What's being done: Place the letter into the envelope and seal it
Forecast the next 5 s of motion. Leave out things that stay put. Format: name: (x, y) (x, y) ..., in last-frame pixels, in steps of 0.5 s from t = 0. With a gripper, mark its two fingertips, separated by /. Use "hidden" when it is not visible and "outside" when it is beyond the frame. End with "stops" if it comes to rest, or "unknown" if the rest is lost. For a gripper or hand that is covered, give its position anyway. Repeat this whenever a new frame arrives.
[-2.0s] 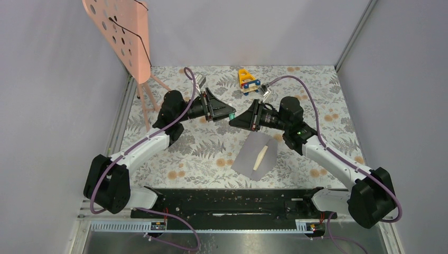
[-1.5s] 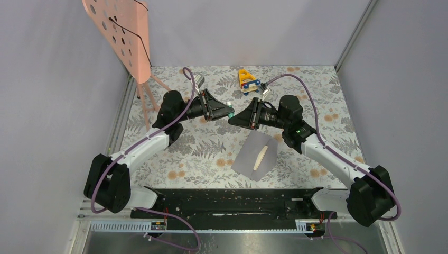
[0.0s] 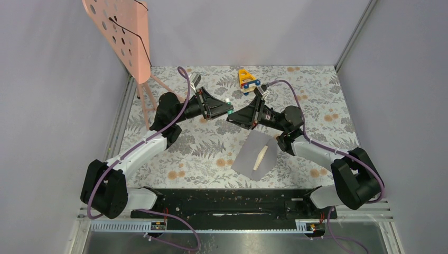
green and white glue stick: (229, 108) (229, 108) (230, 111) (232, 114) (234, 116) (233, 111) (230, 104) (226, 99) (218, 106) hidden hidden
robot's left gripper: (233, 107)/(233, 106) (232, 107)/(232, 105) (232, 110)/(232, 108) (233, 113)/(233, 111) (234, 114)/(235, 113) (235, 113)/(235, 111) (234, 102)/(233, 101) (227, 97)/(228, 95) (217, 107)/(219, 104) stops
robot's right gripper: (228, 116)/(227, 118) (228, 118)/(228, 119) (230, 120)/(230, 121) (236, 122)/(238, 122) (236, 124)/(240, 123) (231, 126)/(235, 125) (224, 135)/(224, 135) (237, 124)/(246, 121) (223, 120)/(239, 116) (214, 123)/(225, 119) (211, 120)/(219, 117)

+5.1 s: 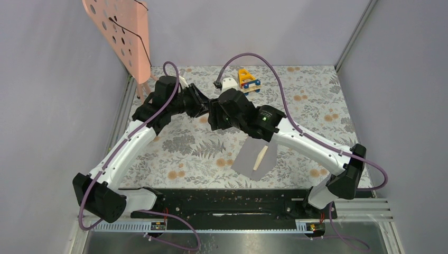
green and white glue stick: hidden hidden hidden hidden (223, 105) (221, 100) (221, 97) (219, 96) (216, 97) stops
robot's left gripper: (215, 107)/(217, 105) (215, 107)/(217, 105) (215, 107)/(217, 104) (215, 106)/(217, 104) (224, 104)/(225, 102) (225, 98)/(224, 98) (225, 100)/(223, 100) (221, 94)/(222, 93) (216, 96)/(218, 94) stops
robot's right gripper: (209, 120)/(220, 116) (210, 120)/(219, 117) (212, 119)/(218, 117) (214, 117)/(218, 116) (219, 116)/(223, 115) (214, 115)/(215, 114) (214, 118)/(215, 115) (235, 118)/(246, 116) (216, 116)/(230, 112) (210, 111)/(217, 110) (211, 107)/(213, 107)

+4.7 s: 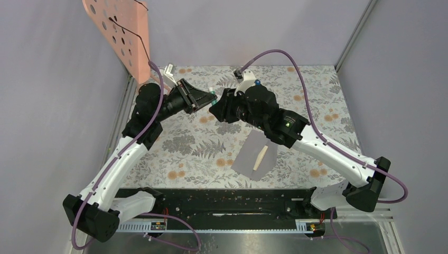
robot's left gripper: (215, 97)/(216, 96) (215, 98)/(217, 96) (217, 100)/(219, 98) (217, 102)/(219, 100) (218, 102)/(220, 100) (218, 102)/(219, 100) (216, 101)/(218, 99) (216, 101)/(218, 99) (216, 101)/(217, 99) (218, 94)/(218, 93) (215, 85)/(214, 85)
robot's right gripper: (209, 109)/(215, 107) (212, 109)/(214, 108) (212, 110)/(215, 109) (216, 114)/(219, 113) (215, 115)/(217, 115) (214, 115)/(222, 113) (215, 117)/(228, 113) (211, 117)/(219, 113) (213, 117)/(217, 115) (211, 112)/(213, 110) (208, 106)/(207, 105)

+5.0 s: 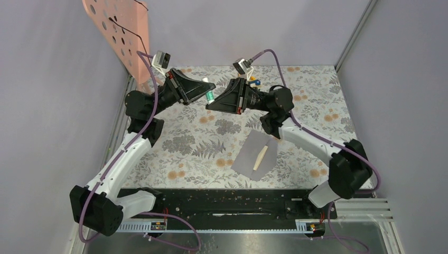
green and white glue stick: (209, 93) (211, 98) (211, 99) (209, 103) (209, 104) (209, 104) (207, 104) (204, 103) (202, 102) (201, 105) (205, 104)
robot's left gripper: (216, 85)/(215, 85) (218, 89)/(216, 89) (216, 94)/(217, 93) (214, 98)/(215, 96) (214, 98)/(215, 96) (213, 98)/(214, 97) (212, 98)/(214, 97) (214, 93)/(213, 93) (209, 95)/(206, 97) (208, 100)/(206, 101) (213, 97)/(212, 98)
robot's right gripper: (208, 106)/(206, 105) (212, 110)/(209, 109) (223, 117)/(235, 113) (207, 120)/(219, 115) (207, 117)/(212, 115) (204, 116)/(212, 113) (206, 115)/(209, 114) (206, 112)/(207, 111) (201, 116)/(200, 116) (203, 117)/(198, 115) (216, 121)/(224, 114)

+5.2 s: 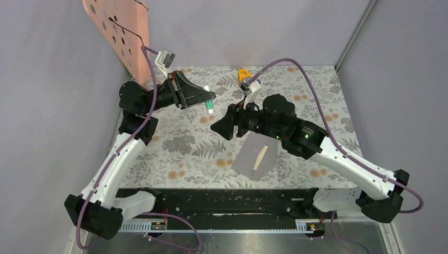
green and white glue stick: (209, 100) (209, 100) (208, 100) (208, 100) (207, 100) (205, 100) (200, 101) (197, 107) (196, 112) (201, 101) (203, 99)
robot's left gripper: (215, 93)/(215, 93) (214, 93)/(214, 92) (214, 93)/(214, 92) (213, 93)/(214, 92) (213, 93)/(213, 92) (212, 92)/(211, 93) (207, 94)/(204, 95) (206, 95)/(203, 96) (204, 107)/(201, 110) (210, 92)/(210, 93) (210, 92)/(210, 92)
robot's right gripper: (211, 126)/(222, 118) (204, 120)/(213, 115) (203, 115)/(210, 111) (203, 113)/(209, 110) (203, 111)/(206, 110) (202, 112)/(203, 110) (197, 115)/(195, 114) (198, 115)/(195, 115) (203, 101)/(197, 104) (211, 106)/(208, 105) (203, 103)/(200, 102)

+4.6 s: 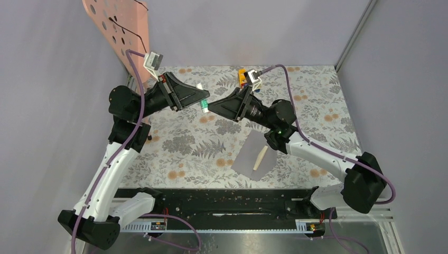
green and white glue stick: (202, 98) (203, 99) (203, 99) (203, 100) (218, 105) (234, 111) (233, 115) (233, 118) (236, 119) (237, 109) (236, 105)
robot's left gripper: (210, 92)/(210, 92) (210, 92)/(210, 92) (210, 92)/(210, 92) (210, 93)/(210, 93) (209, 97)/(212, 97) (211, 105)/(216, 104) (228, 115)/(233, 117) (233, 118)/(235, 119) (234, 116)/(235, 116) (234, 107)/(235, 107) (234, 105)/(235, 104)
robot's right gripper: (208, 106)/(205, 105) (202, 104)/(200, 104) (201, 104)/(201, 104) (202, 105)/(201, 105) (210, 109)/(211, 109) (235, 119)/(237, 116) (235, 124)/(237, 121) (235, 127)/(236, 124) (234, 129)/(242, 118) (233, 117)/(238, 119) (236, 108)/(236, 109)

